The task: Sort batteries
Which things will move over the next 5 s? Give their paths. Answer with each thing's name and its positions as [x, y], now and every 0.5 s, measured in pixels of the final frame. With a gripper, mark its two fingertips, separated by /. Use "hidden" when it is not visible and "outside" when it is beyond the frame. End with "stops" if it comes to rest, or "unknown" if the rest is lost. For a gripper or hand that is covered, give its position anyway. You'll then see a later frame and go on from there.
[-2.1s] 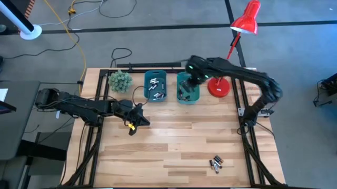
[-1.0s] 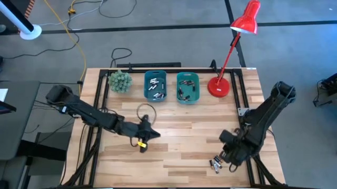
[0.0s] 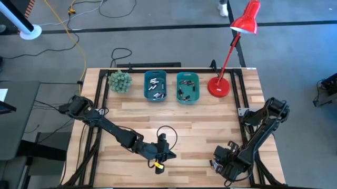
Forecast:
black and copper battery: hidden hidden hidden [207, 151] [201, 153] [194, 157] [191, 159] [191, 159] [195, 158] [199, 157] [201, 156]
robot's left gripper: [176, 157]/[176, 157] [176, 157]/[176, 158] [176, 155]/[176, 156] [174, 141]/[174, 142] [173, 142]/[173, 142] [173, 156]/[173, 157] [175, 152]/[175, 154] [180, 147]/[179, 153] [187, 142]/[185, 147] [199, 153]/[195, 157] [203, 153]/[199, 157]
robot's right gripper: [220, 160]/[222, 156] [221, 156]/[222, 153] [222, 146]/[222, 146] [215, 141]/[216, 140] [207, 150]/[211, 144] [213, 152]/[217, 145] [214, 154]/[219, 148] [214, 154]/[219, 148] [215, 151]/[220, 147] [216, 153]/[222, 148] [220, 156]/[226, 151]

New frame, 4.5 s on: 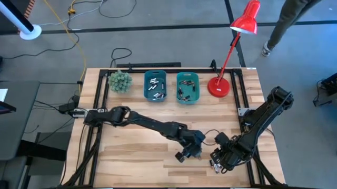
black and copper battery: [199, 157] [201, 156] [202, 155] [202, 155] hidden hidden hidden hidden hidden hidden [186, 94]
robot's left gripper: [199, 153]/[195, 157] [203, 153]/[199, 157] [206, 155]/[203, 159] [204, 154]/[201, 158] [197, 152]/[197, 153] [205, 139]/[205, 140] [206, 100]/[207, 102] [192, 84]/[192, 85] [187, 87]/[188, 89] [189, 84]/[191, 89] [193, 76]/[195, 80]
robot's right gripper: [216, 153]/[222, 148] [220, 156]/[226, 151] [226, 159]/[232, 155] [226, 159]/[233, 156] [227, 157]/[234, 154] [228, 156]/[234, 152] [224, 153]/[231, 149] [218, 141]/[225, 140] [214, 138]/[222, 137] [214, 138]/[222, 137] [211, 136]/[218, 134]

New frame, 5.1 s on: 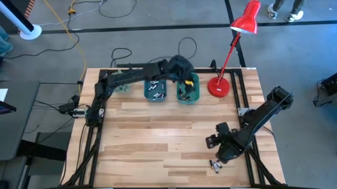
robot's left gripper: [194, 77]/[197, 82] [191, 116]/[193, 122] [180, 138]/[183, 144] [179, 139]/[182, 144] [179, 138]/[182, 143] [179, 137]/[182, 143] [178, 142]/[179, 148] [167, 137]/[168, 143] [149, 122]/[149, 128] [141, 118]/[141, 124] [139, 114]/[139, 120]
robot's right gripper: [211, 136]/[218, 134] [219, 148]/[225, 144] [225, 160]/[229, 154] [220, 159]/[224, 152] [220, 161]/[224, 154] [219, 156]/[220, 154] [219, 150]/[220, 149] [209, 136]/[209, 135] [184, 107]/[184, 106] [184, 91]/[185, 91] [184, 92]/[186, 91]

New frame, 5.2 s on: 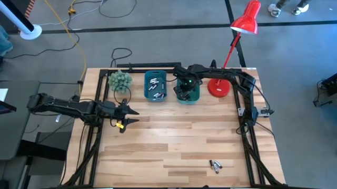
robot's left gripper: [139, 114]/[139, 120] [139, 113]/[139, 118] [143, 112]/[143, 118] [155, 118]/[156, 123] [175, 132]/[175, 138] [179, 138]/[179, 144] stops
robot's right gripper: [184, 92]/[187, 91] [186, 87]/[189, 85] [204, 113]/[207, 111] [214, 139]/[217, 136] [225, 150]/[227, 147] [229, 158]/[231, 155] [227, 165]/[230, 161] [226, 174]/[230, 167] [221, 172]/[225, 164] [218, 170]/[222, 162] [217, 166]/[220, 159]

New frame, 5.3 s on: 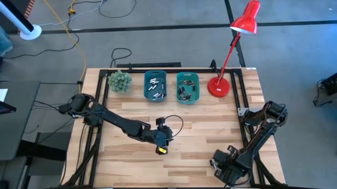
robot's left gripper: [174, 133]/[174, 139] [163, 122]/[164, 127] [151, 116]/[152, 121] [141, 111]/[143, 116] [138, 110]/[140, 114] [138, 110]/[140, 114] [138, 109]/[140, 113] [142, 111]/[143, 116] [153, 112]/[154, 118] [176, 131]/[176, 137] [193, 141]/[193, 147]
robot's right gripper: [217, 163]/[219, 159] [217, 158]/[218, 157] [214, 139]/[215, 138] [177, 109]/[178, 108] [157, 93]/[158, 92] [157, 93]/[159, 91] [163, 92]/[167, 89] [187, 107]/[190, 104] [208, 135]/[212, 132] [226, 151]/[229, 149] [229, 161]/[232, 158]

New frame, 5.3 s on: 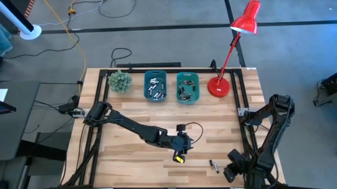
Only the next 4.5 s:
robot's left gripper: [194, 140]/[194, 146] [186, 142]/[185, 148] [184, 142]/[183, 148] [184, 140]/[183, 146] [183, 139]/[183, 145] [174, 139]/[174, 144] [163, 139]/[164, 143] [144, 122]/[145, 126] [136, 111]/[137, 115] [134, 108]/[136, 112]
robot's right gripper: [224, 169]/[227, 166] [218, 169]/[222, 167] [215, 168]/[219, 166] [216, 170]/[220, 168] [217, 169]/[220, 168] [226, 156]/[226, 155] [209, 144]/[209, 144] [175, 116]/[175, 115] [157, 96]/[157, 96] [160, 94]/[161, 94]

